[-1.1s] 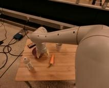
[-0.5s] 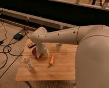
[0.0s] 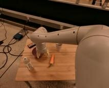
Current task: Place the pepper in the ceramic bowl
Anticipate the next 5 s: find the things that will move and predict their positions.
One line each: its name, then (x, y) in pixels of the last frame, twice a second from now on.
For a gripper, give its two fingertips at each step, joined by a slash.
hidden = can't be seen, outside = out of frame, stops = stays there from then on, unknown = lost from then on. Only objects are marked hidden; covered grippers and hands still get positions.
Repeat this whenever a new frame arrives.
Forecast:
orange pepper: (52, 60) (52, 60) (52, 60) (52, 60) (52, 60) (52, 60) (52, 60) (52, 60) (52, 60) (51, 60) (50, 58)
robot's right gripper: (38, 58)/(49, 57) (38, 58)/(49, 57) (38, 58)/(49, 57) (38, 58)/(49, 57) (38, 58)/(49, 57) (39, 59)/(49, 58) (43, 60)/(53, 59) (45, 61)/(54, 61) (46, 61)/(55, 61) (47, 62)/(55, 62) (51, 62)/(52, 62)

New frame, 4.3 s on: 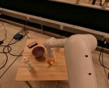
orange pepper: (52, 60) (51, 58) (50, 57) (49, 55) (45, 52) (42, 50) (40, 49) (40, 50) (40, 51) stops
robot's right gripper: (46, 62)/(55, 61) (50, 62)/(53, 62) (51, 60)/(51, 60) (48, 57)/(49, 57) (46, 53)/(47, 53) (42, 52)/(43, 52) (40, 51)/(41, 51) (39, 52)/(41, 51) (37, 54)/(44, 52) (35, 55)/(45, 52) (35, 54)/(45, 51)

